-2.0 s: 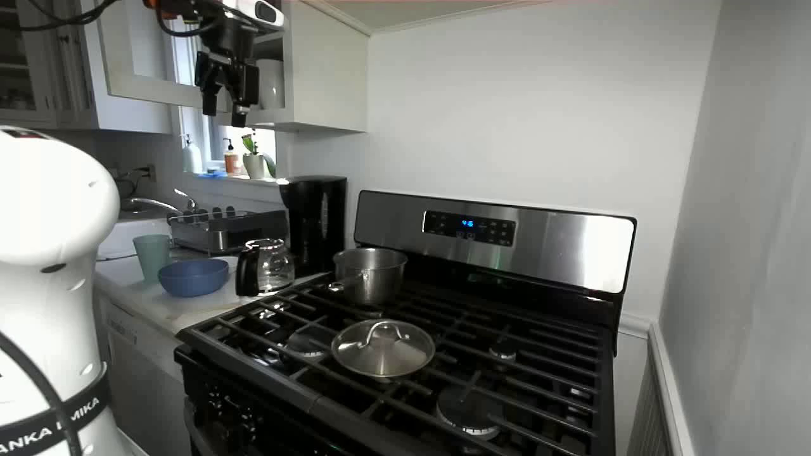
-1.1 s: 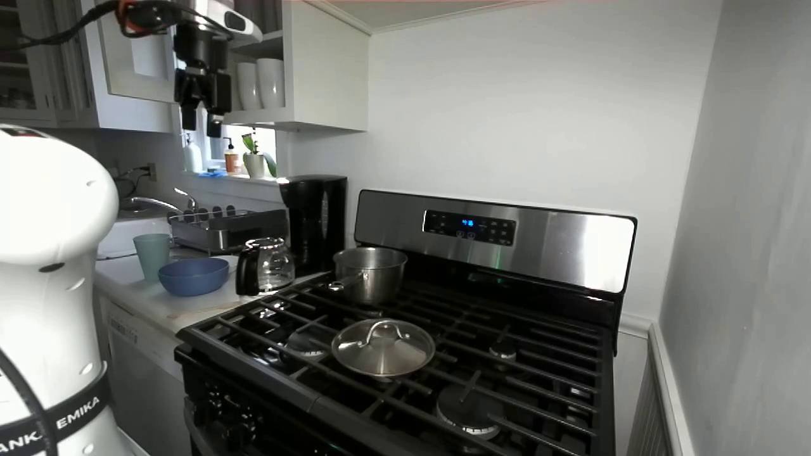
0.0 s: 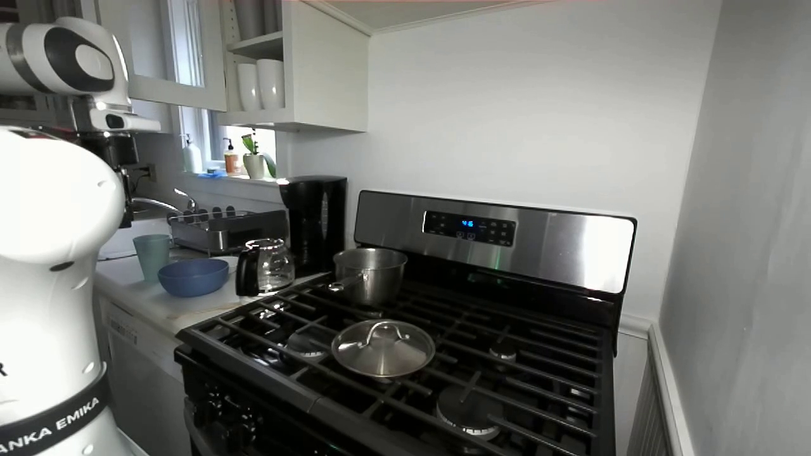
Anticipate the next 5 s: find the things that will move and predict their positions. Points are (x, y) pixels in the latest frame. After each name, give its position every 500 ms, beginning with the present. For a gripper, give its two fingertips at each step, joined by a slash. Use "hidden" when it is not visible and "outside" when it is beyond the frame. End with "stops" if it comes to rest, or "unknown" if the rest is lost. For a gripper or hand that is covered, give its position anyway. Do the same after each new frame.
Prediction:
gripper: (126, 225)/(129, 219) (114, 271)/(122, 261) (114, 277)/(121, 268) (137, 283)/(133, 275) (161, 291)/(148, 288) (160, 309)/(148, 307) (166, 318)/(152, 316) (168, 320)/(153, 320) (168, 321)/(153, 320) (168, 322)/(153, 311) (182, 312)/(171, 299)

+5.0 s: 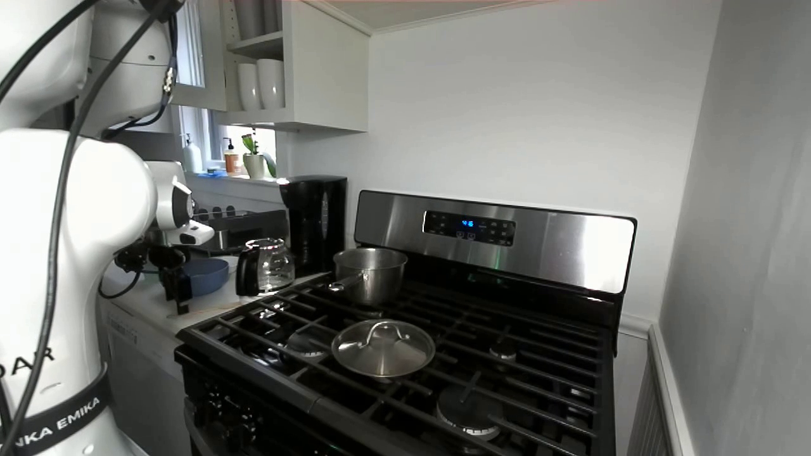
gripper: (182, 312)/(171, 299) (178, 315)/(170, 302) (186, 316)/(181, 308) (183, 311)/(183, 311) (184, 313)/(181, 309) (186, 307)/(179, 295) (183, 313)/(176, 302) (186, 315)/(179, 306) (190, 316)/(185, 308) stops

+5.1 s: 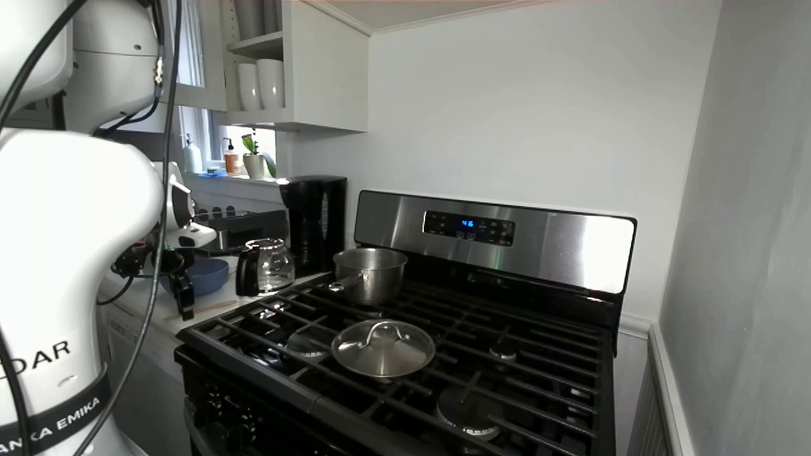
wooden spoon: (209, 309) (207, 309) (203, 307) (200, 306) (198, 305) stops
gripper: (188, 317)/(184, 311) (187, 317)/(182, 310) (184, 314)/(180, 309) (180, 309)/(179, 308) (179, 308)/(179, 308) (181, 301)/(181, 301) (172, 302)/(171, 300) (166, 310)/(159, 299) (163, 318)/(157, 307) stops

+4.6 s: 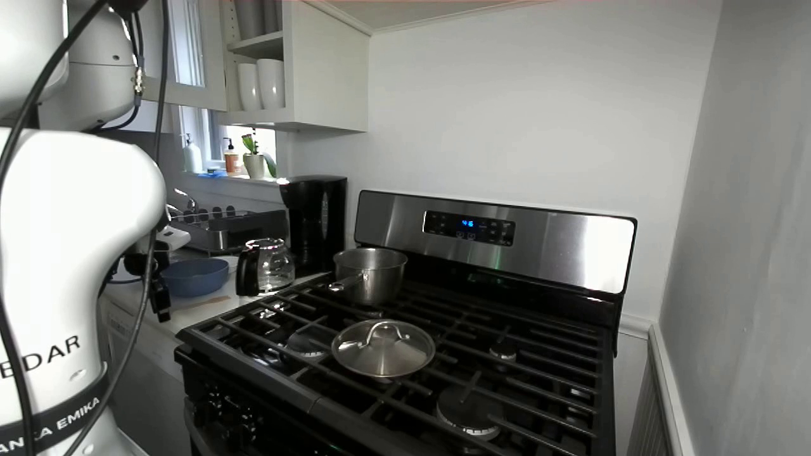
wooden spoon: (196, 304) (192, 305) (188, 305) (180, 287) (170, 257) (195, 239) (223, 232) (243, 224) (269, 210) (300, 206) (325, 218)
gripper: (164, 319)/(158, 310) (161, 314)/(159, 311) (161, 314)/(159, 311) (126, 303)/(124, 299) (98, 249)/(99, 245) (154, 222)/(158, 218) (202, 207)/(206, 203) (200, 209)/(205, 206) (240, 181)/(245, 178) (273, 179)/(278, 176) (305, 196)/(310, 193)

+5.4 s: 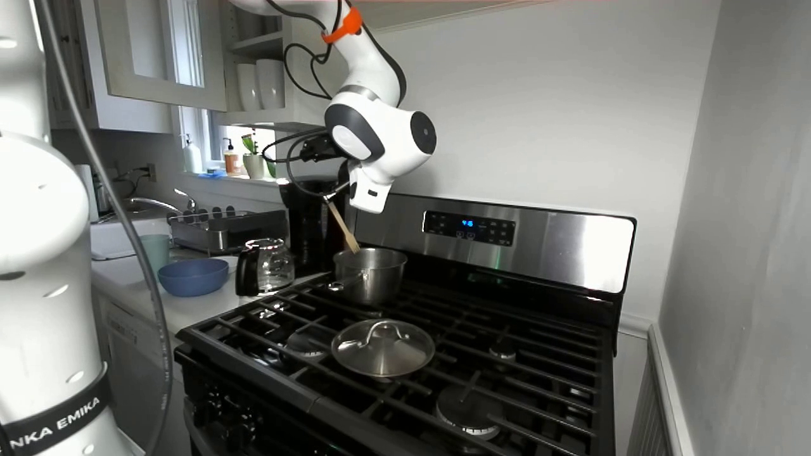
wooden spoon: (343, 228) (346, 234) (349, 241) (353, 248) (360, 261) (378, 261) (375, 262) (356, 260) (356, 261) (367, 262) (379, 263)
gripper: (322, 203)/(327, 200) (327, 208)/(332, 205) (328, 210)/(333, 207) (332, 222)/(337, 220) (341, 237)/(347, 235) (363, 239)/(369, 237) (359, 235)/(365, 232) (340, 232)/(346, 230) (346, 242)/(352, 241) (364, 244)/(370, 242) (361, 235)/(366, 233)

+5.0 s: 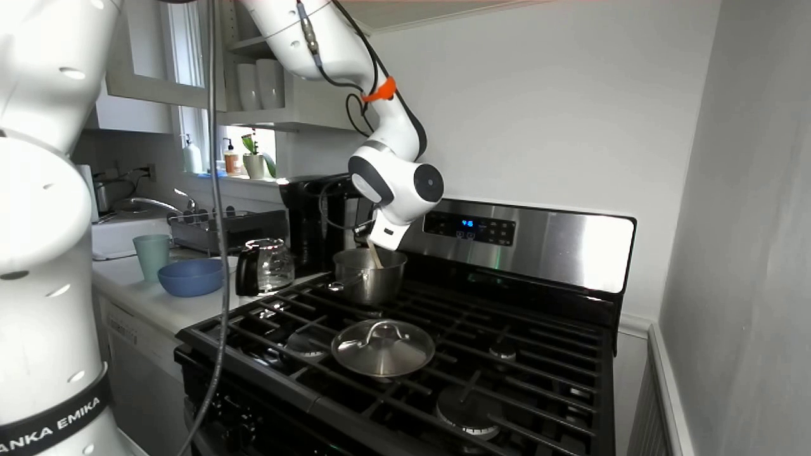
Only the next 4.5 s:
wooden spoon: (379, 263) (353, 257) (349, 260) (364, 263) (370, 261) (354, 254) (347, 253) (356, 260) stops
gripper: (361, 235)/(366, 233) (338, 230)/(343, 228) (332, 242)/(338, 241) (353, 244)/(359, 242) (358, 237)/(363, 235) (340, 225)/(346, 223) (330, 230)/(335, 229) (352, 243)/(358, 242) (358, 240)/(363, 238) (341, 233)/(347, 231)

